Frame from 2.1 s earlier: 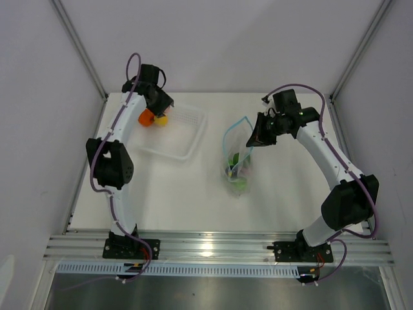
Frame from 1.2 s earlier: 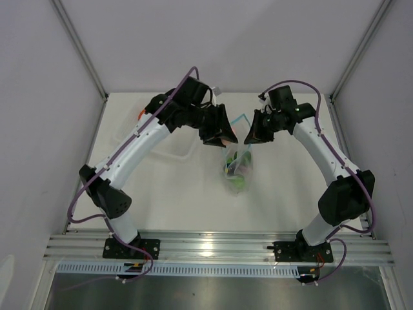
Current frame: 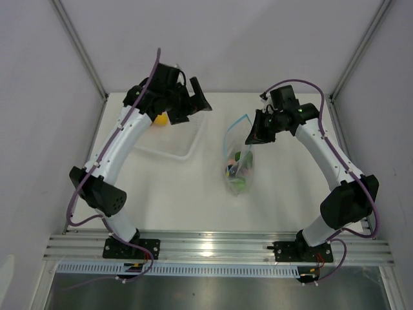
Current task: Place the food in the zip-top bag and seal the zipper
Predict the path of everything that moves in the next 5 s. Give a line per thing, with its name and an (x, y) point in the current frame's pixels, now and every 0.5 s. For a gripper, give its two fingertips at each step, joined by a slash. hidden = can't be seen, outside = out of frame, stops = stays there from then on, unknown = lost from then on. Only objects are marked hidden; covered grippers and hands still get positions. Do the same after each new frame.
yellow lemon: (161, 119) (161, 119) (161, 119) (161, 119) (161, 119) (163, 119) (181, 112) (218, 110) (239, 140) (236, 153) (234, 161)
robot's left gripper: (190, 119)/(210, 109) (155, 116)/(170, 101) (152, 134)/(158, 116) (160, 132)/(162, 114) (161, 129)/(162, 113) (162, 125)/(163, 113) (174, 120)/(180, 109) (223, 108)/(233, 104) (238, 144)/(246, 145) (230, 135)/(247, 135) (180, 107)/(198, 97)
robot's right gripper: (246, 143)/(246, 143) (247, 145)/(247, 145) (250, 147)/(250, 147) (254, 147)/(254, 147) stops

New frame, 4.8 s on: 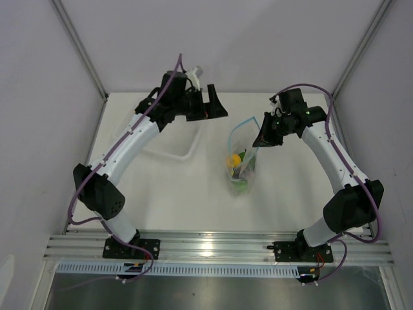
orange toy pumpkin: hidden hidden (146, 117) (146, 116) (146, 115) (153, 117) (152, 117) (152, 118) (153, 117) (181, 105) (221, 110)
robot's left gripper: (207, 116)/(226, 113) (158, 111)/(173, 97) (144, 123)/(151, 105) (139, 127)/(144, 109) (140, 123)/(144, 105) (142, 119)/(146, 103) (147, 124)/(153, 107) (149, 127)/(156, 110) (151, 126)/(157, 112) (168, 111)/(177, 97) (218, 108)/(230, 106)

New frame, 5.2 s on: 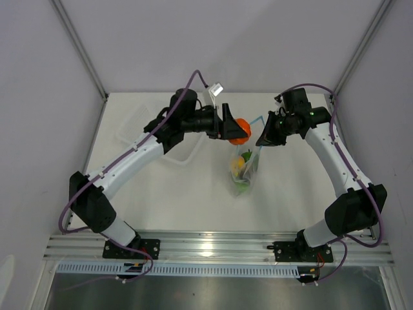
clear zip-top bag with blue zipper: (246, 156) (245, 156) (245, 156) (244, 156) (240, 156) (235, 156) (233, 158) (240, 155) (240, 160) (237, 162) (236, 164)
pinkish egg: hidden hidden hidden hidden hidden (222, 169) (222, 174) (230, 174) (231, 179) (229, 182) (231, 183)
yellow lemon: (238, 163) (237, 169) (236, 172) (235, 172) (233, 176) (230, 178) (236, 182) (246, 181) (247, 185) stops
orange toy pumpkin: (239, 131) (245, 144) (244, 157) (250, 161) (245, 160) (235, 156) (235, 160) (242, 158) (242, 165) (237, 168) (237, 168)
robot's left gripper: (235, 133)/(247, 134) (242, 148)/(255, 150) (237, 137)/(254, 141) (226, 127)/(245, 133) (226, 136)/(241, 139) (228, 156)/(228, 156) (232, 153)/(232, 153) (239, 155)/(239, 155) (239, 158)/(239, 158) stops
robot's right gripper: (257, 144)/(257, 144) (258, 143)/(258, 143) (258, 143)/(258, 143) (257, 144)/(257, 144) (256, 145)/(256, 145) (249, 128)/(251, 128) (250, 142)/(269, 144) (257, 168)/(277, 166) (254, 161)/(270, 157) (252, 160)/(257, 157) (252, 155)/(259, 151)

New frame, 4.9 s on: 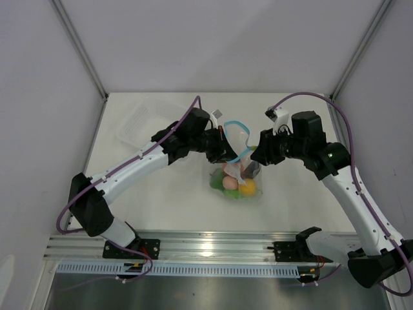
clear zip-top bag with blue zipper: (236, 163) (237, 164) (242, 177) (245, 196) (238, 192) (240, 193) (242, 192) (242, 192) (245, 189) (241, 193) (237, 194)
pinkish egg: (230, 183) (232, 183) (233, 193) (242, 214) (237, 209) (237, 211) (241, 209) (242, 210) (245, 206) (245, 211) (242, 212)
yellow lemon: (247, 187) (248, 189) (247, 194) (257, 213) (254, 206) (253, 209) (256, 207) (257, 204) (260, 202) (260, 203) (255, 204)
orange toy pumpkin: (236, 168) (239, 170) (231, 176) (234, 201) (226, 195) (229, 197) (231, 195) (229, 197) (233, 193) (231, 202) (228, 202)
robot's left gripper: (240, 160)/(240, 160) (239, 161)/(239, 161) (223, 147)/(239, 149) (248, 139)/(248, 160) (249, 162)/(246, 170) (251, 163)/(249, 169) (252, 164)/(252, 164) (252, 164)/(252, 166) (252, 166)/(252, 166) (246, 170)/(246, 170) (242, 173)/(242, 173)
robot's right gripper: (251, 156)/(258, 153) (252, 153)/(252, 153) (251, 161)/(251, 161) (252, 174)/(252, 174) (250, 176)/(250, 176) (249, 173)/(249, 173) (249, 172)/(249, 172) (250, 169)/(250, 169) (251, 168)/(251, 168) (252, 169)/(252, 169) (246, 174)/(251, 170)

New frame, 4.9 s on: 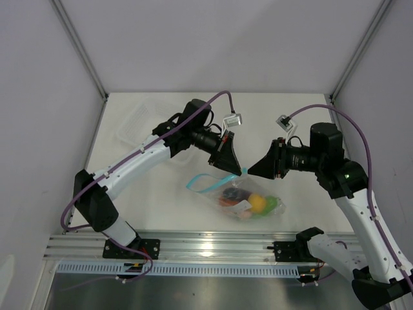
clear zip-top bag with blue zipper: (237, 194) (236, 193) (233, 193) (238, 193) (243, 194) (243, 195) (241, 195) (238, 195) (233, 194) (231, 193) (228, 194)
pinkish egg: (244, 212) (237, 211) (231, 213) (243, 210) (254, 208) (253, 209) (249, 209) (246, 209) (242, 209) (238, 209) (234, 210)
yellow lemon: (256, 203) (251, 205) (246, 208) (255, 201) (263, 197) (262, 199) (260, 200) (257, 199) (254, 199) (251, 200) (247, 203)
orange toy pumpkin: (230, 203) (225, 199) (220, 198) (229, 201) (238, 203) (237, 202) (234, 200) (231, 201) (225, 203) (222, 203) (218, 203)
robot's left gripper: (242, 173)/(242, 173) (243, 170)/(243, 170) (244, 168)/(244, 168) (240, 167)/(240, 167) (237, 172)/(237, 172) (237, 175)/(237, 175) (238, 173)/(238, 173) (237, 172)/(237, 172) (233, 171)/(233, 171) (235, 170)/(235, 170) (236, 169)/(236, 169)
robot's right gripper: (248, 171)/(252, 168) (243, 177)/(245, 174) (241, 177)/(241, 177) (241, 171)/(241, 171) (244, 165)/(244, 165) (243, 158)/(245, 157) (237, 169)/(238, 168) (239, 167)/(239, 167) (246, 160)/(247, 160) (235, 175)/(236, 171) (236, 177)/(236, 176)

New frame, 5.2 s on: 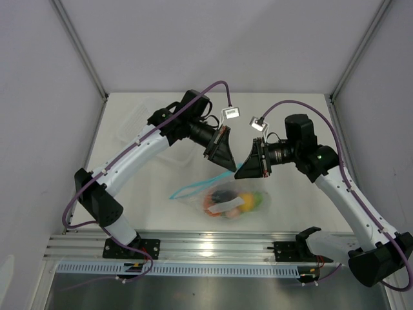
clear zip-top bag with blue zipper: (225, 195) (225, 194) (230, 193) (235, 193) (237, 195) (232, 196) (233, 195) (233, 190) (236, 184) (243, 177) (254, 161)
pinkish egg: (233, 211) (231, 212) (244, 206) (249, 205) (249, 209) (243, 209) (243, 209) (240, 205) (239, 202) (245, 191) (255, 162)
yellow lemon: (245, 202) (244, 203) (252, 194) (257, 193) (259, 198) (254, 198) (255, 199) (253, 196) (254, 194) (259, 187) (269, 167)
orange toy pumpkin: (214, 205) (214, 204) (224, 205) (230, 205) (231, 205) (225, 205) (225, 204) (221, 200) (223, 195) (230, 183) (240, 158)
robot's left gripper: (236, 170)/(236, 170) (236, 167)/(236, 167) (235, 173)/(235, 173) (230, 179)/(230, 179) (227, 182)/(227, 182) (228, 181)/(228, 181) (228, 181)/(228, 181) (217, 182)/(217, 182) (201, 185)/(201, 185) (195, 160)/(211, 168) (191, 157)/(208, 161)
robot's right gripper: (234, 176)/(234, 176) (235, 170)/(235, 170) (238, 168)/(238, 168) (240, 167)/(240, 167) (238, 163)/(240, 160) (231, 175)/(231, 172) (231, 174)/(231, 174) (252, 161)/(252, 161) (258, 158)/(258, 158) (274, 147)/(274, 147) (277, 127)/(294, 138)

